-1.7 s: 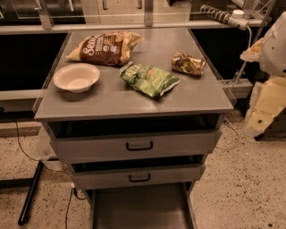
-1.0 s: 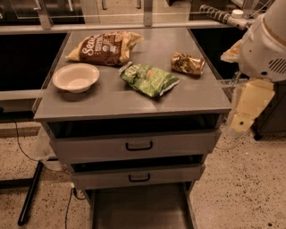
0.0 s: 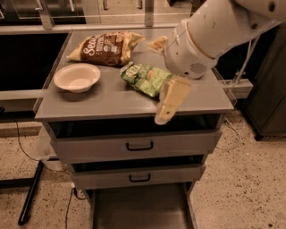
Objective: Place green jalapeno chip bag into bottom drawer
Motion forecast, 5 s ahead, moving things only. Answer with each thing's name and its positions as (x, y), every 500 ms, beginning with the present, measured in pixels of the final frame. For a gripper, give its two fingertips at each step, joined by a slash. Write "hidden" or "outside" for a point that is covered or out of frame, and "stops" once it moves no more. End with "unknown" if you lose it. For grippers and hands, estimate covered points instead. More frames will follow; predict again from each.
robot gripper: (160, 122)/(148, 46) (154, 109)/(146, 44) (152, 101)/(150, 45) (152, 98)/(153, 47) (150, 98)/(151, 51) (147, 100)/(148, 54) (145, 96)/(145, 61) (143, 88)/(144, 71) (144, 83)/(145, 75) (144, 82)/(146, 76) (146, 81)/(147, 75)

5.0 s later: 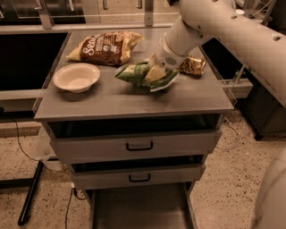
green jalapeno chip bag: (148, 75) (156, 72) (171, 76) (180, 98) (186, 121) (189, 137) (187, 140) (181, 151) (178, 166) (178, 175) (178, 185)
robot gripper: (146, 81)/(147, 75) (154, 78)/(155, 72) (170, 83)/(171, 76) (180, 104)/(181, 96) (187, 128)/(189, 120) (192, 144)/(194, 137) (190, 148)/(192, 140) (184, 159)/(186, 152) (181, 173)/(183, 166) (180, 182)/(182, 176) (180, 191)/(181, 185)

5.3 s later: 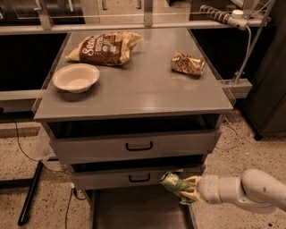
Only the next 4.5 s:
green jalapeno chip bag: (179, 186) (174, 190) (165, 193) (161, 196) (160, 197) (162, 196) (159, 197) (156, 200) (154, 201) (153, 203)
robot gripper: (180, 193)/(182, 186) (175, 196)/(177, 189) (167, 199)/(168, 193) (163, 202)/(165, 195) (162, 203)/(164, 196) (163, 201)/(164, 195) (160, 202)/(162, 196) (157, 205)/(158, 199) (155, 207)/(156, 200) (154, 209)/(155, 202)

